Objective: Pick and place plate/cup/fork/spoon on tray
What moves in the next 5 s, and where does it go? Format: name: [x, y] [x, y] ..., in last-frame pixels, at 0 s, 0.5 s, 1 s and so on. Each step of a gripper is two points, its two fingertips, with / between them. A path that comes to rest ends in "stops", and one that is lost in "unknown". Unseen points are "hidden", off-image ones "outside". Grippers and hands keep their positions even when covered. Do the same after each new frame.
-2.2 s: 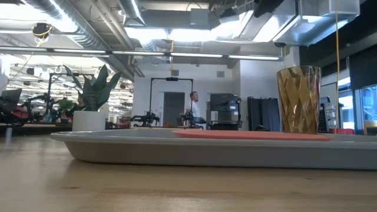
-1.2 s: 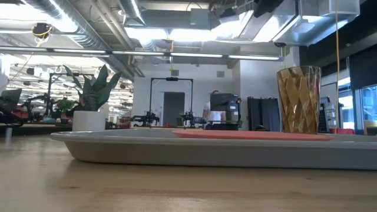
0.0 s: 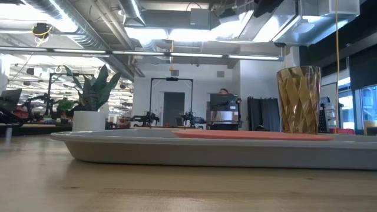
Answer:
metal spoon with orange handle: hidden hidden hidden hidden hidden hidden [32, 71] [71, 70] [111, 87] [135, 108] [147, 116]
robot's left gripper: outside outside outside outside outside outside [28, 36]/[28, 36] [100, 39]/[100, 39] [130, 64]/[130, 64] [145, 91]/[145, 91] [155, 96]/[155, 96]
robot's right gripper: [258, 13]/[256, 16] [258, 12]/[256, 16] [258, 13]/[256, 16] [258, 13]/[256, 16] [258, 13]/[256, 16] [259, 13]/[257, 17] [263, 16]/[260, 19] [264, 17]/[262, 20] [270, 20]/[267, 23] stops

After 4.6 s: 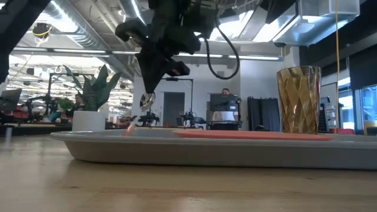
metal spoon with orange handle: [141, 111] [148, 117] [144, 122] [140, 126] [135, 133] [138, 134] [139, 134] [140, 134] [139, 134] stops
robot's left gripper: [148, 92]/[148, 92] [157, 96]/[157, 96] [149, 111]/[149, 111] [146, 111]/[146, 111] [134, 127]/[134, 127] [138, 129]/[138, 129] [142, 130]/[142, 130] [142, 130]/[142, 130] [145, 131]/[142, 130] [142, 131]/[140, 130] [138, 129]/[135, 129]

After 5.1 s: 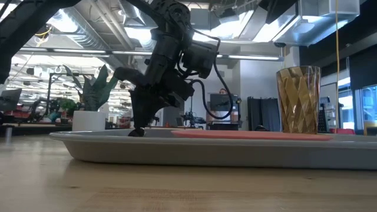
robot's left gripper: [138, 129]/[135, 129] [148, 113]/[146, 112] [175, 74]/[173, 72] [177, 49]/[175, 46] [178, 48]/[176, 45] [179, 54]/[177, 52] stops
robot's right gripper: [271, 20]/[268, 23] [271, 22]/[268, 24] [276, 30]/[277, 32] [285, 63]/[287, 63] [287, 94]/[289, 94] [302, 111]/[305, 111] [304, 116]/[308, 116] [324, 133]/[329, 133] [312, 132]/[316, 133] [312, 141]/[317, 141] [318, 142]/[319, 142]

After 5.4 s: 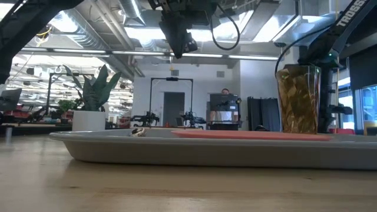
metal fork with orange handle: hidden hidden [313, 94] [292, 68] [265, 57] [242, 61] [234, 73] [234, 69] [234, 65] stops
robot's left gripper: [179, 56]/[177, 53] [179, 57]/[177, 54] [179, 57]/[177, 54] [173, 33]/[171, 31] [163, 13]/[161, 11] [159, 7]/[157, 6] [157, 7]/[154, 5] [167, 41]/[164, 40] [173, 37]/[170, 36] [183, 31]/[179, 30] [186, 40]/[182, 39]
robot's right gripper: [315, 140]/[315, 140] [307, 128]/[307, 128] [302, 93]/[302, 93] [285, 66]/[285, 66] [253, 54]/[253, 54] [228, 58]/[228, 58] [223, 72]/[223, 72] [223, 61]/[223, 61] [222, 60]/[222, 60] stops

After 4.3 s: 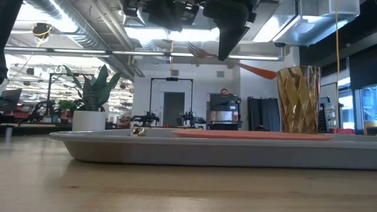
metal fork with orange handle: [234, 62] [232, 63] [231, 63] [230, 63] [216, 72] [201, 82] [187, 91] [164, 87] [143, 68] [151, 97] [160, 102]
robot's left gripper: [181, 29]/[177, 29] [185, 39]/[181, 39] [186, 39]/[183, 39] [184, 39]/[184, 39] [182, 50]/[182, 50] [168, 57]/[168, 57] [156, 51]/[156, 51] [126, 26]/[126, 26] [106, 1]/[106, 1] [122, 30]/[122, 30] [129, 55]/[129, 54]
robot's right gripper: [222, 60]/[222, 60] [220, 60]/[220, 60] [220, 60]/[220, 60] [220, 60]/[220, 60] [220, 60]/[220, 60] [231, 38]/[231, 38] [230, 19]/[230, 19] outside [241, 4]/[241, 4] stops

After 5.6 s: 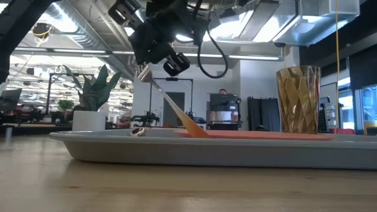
metal fork with orange handle: [174, 106] [177, 108] [176, 121] [177, 120] [181, 121] [180, 121] [176, 130] [172, 142] stops
robot's left gripper: [141, 64]/[140, 63] [138, 70]/[137, 69] [125, 96]/[123, 95] [131, 96]/[129, 94] [134, 96]/[132, 95] [134, 97]/[132, 95] [135, 99]/[134, 98] [136, 99]/[133, 97] [132, 65]/[129, 62] [143, 10]/[140, 6] outside
robot's right gripper: [241, 6]/[241, 6] [241, 6]/[241, 6] [241, 6]/[242, 6] [242, 6]/[242, 6] [242, 6]/[242, 6] [242, 6]/[242, 6] [243, 7]/[243, 7] [243, 7]/[243, 7] [252, 13]/[252, 13] [261, 36]/[261, 36] [210, 38]/[211, 40]

